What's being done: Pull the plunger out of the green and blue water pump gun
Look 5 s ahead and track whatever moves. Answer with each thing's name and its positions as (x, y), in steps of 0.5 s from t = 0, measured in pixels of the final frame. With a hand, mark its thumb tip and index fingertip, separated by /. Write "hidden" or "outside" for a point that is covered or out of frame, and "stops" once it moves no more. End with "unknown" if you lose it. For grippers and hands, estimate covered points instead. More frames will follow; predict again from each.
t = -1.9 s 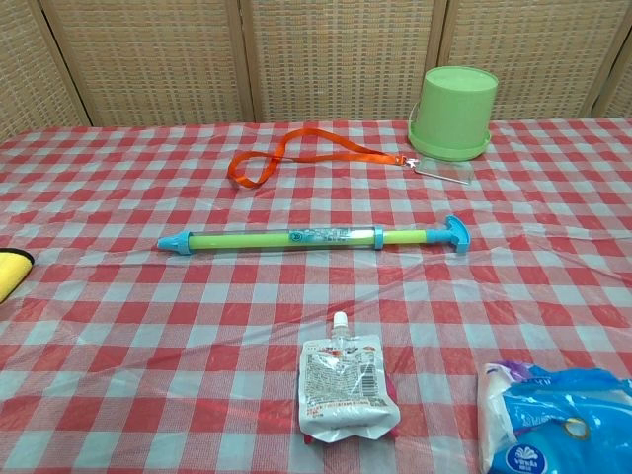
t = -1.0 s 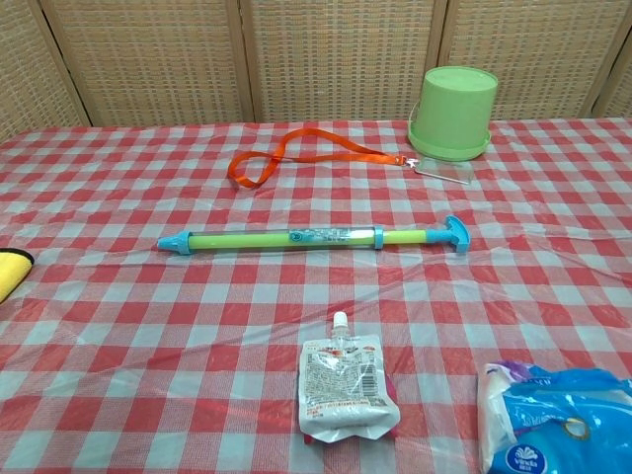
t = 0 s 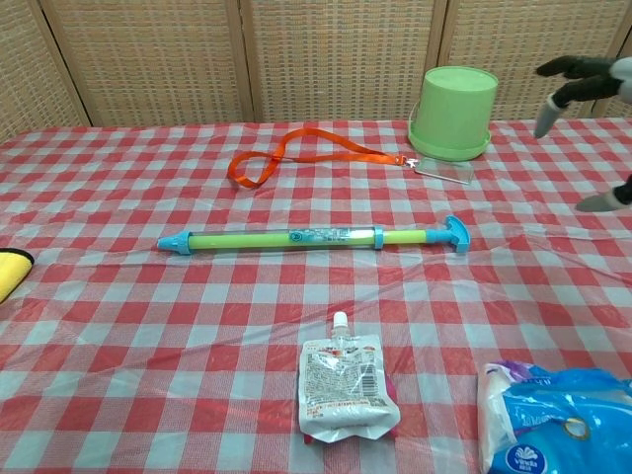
green and blue water pump gun: (314, 237) (314, 237) (314, 237) (314, 237) (314, 237) (314, 237) (316, 238) (322, 233) (336, 224) (340, 232) (341, 214)
left robot hand: outside outside outside outside outside outside outside outside outside (68, 193)/(93, 123) (136, 207)/(154, 148)
right robot hand: (578, 206)/(537, 135) (479, 227)/(452, 175) (444, 220)/(434, 187) (422, 229)/(410, 201) (422, 232)/(411, 210) (425, 243)/(415, 223) (430, 248)/(421, 230) (436, 236)/(432, 218) (450, 217)/(445, 200) (458, 212)/(451, 196) (454, 206)/(451, 189)

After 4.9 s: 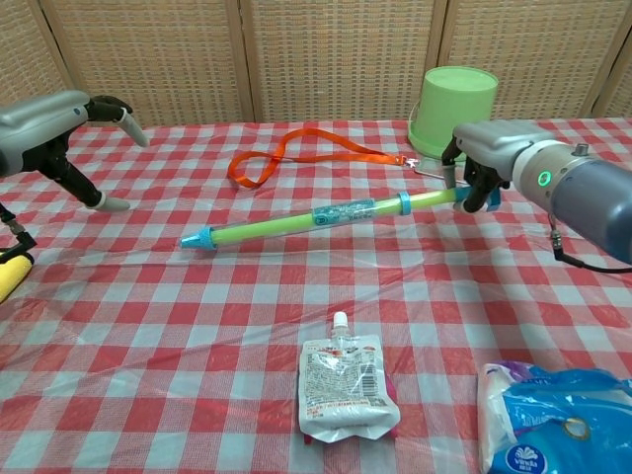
green and blue water pump gun: (341, 214) (342, 211) (349, 204) (353, 202) (356, 200) (356, 199) (355, 197) (355, 195) (351, 193) (350, 187) (354, 181)
left robot hand: (127, 205)/(147, 144) (171, 211)/(183, 163) (205, 220)/(211, 179) (229, 223)/(234, 186) (239, 226)/(242, 192) (244, 223)/(248, 197) (246, 219)/(249, 196) (246, 217)/(246, 194) (234, 218)/(232, 195) (213, 215)/(211, 191) (194, 211)/(193, 188)
right robot hand: (454, 205)/(451, 189) (454, 207)/(451, 191) (460, 205)/(458, 188) (466, 205)/(464, 186) (469, 203)/(467, 185) (469, 202)/(467, 184) (470, 201)/(468, 183) (470, 199)/(469, 181) (477, 195)/(478, 177) (497, 186)/(498, 169) (524, 176)/(525, 158)

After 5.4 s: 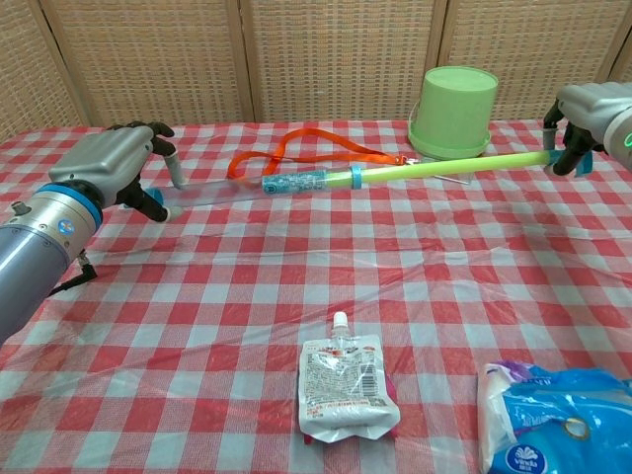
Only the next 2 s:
green and blue water pump gun: (357, 177) (370, 175) (385, 194) (391, 214) (389, 213)
left robot hand: (182, 210)/(181, 188) (174, 209)/(173, 187) (174, 220)/(179, 176) (168, 226)/(180, 139) (161, 214)/(173, 115)
right robot hand: (546, 169)/(549, 151) (578, 166)/(582, 148) (607, 181)/(606, 156) (630, 198)/(625, 161) outside

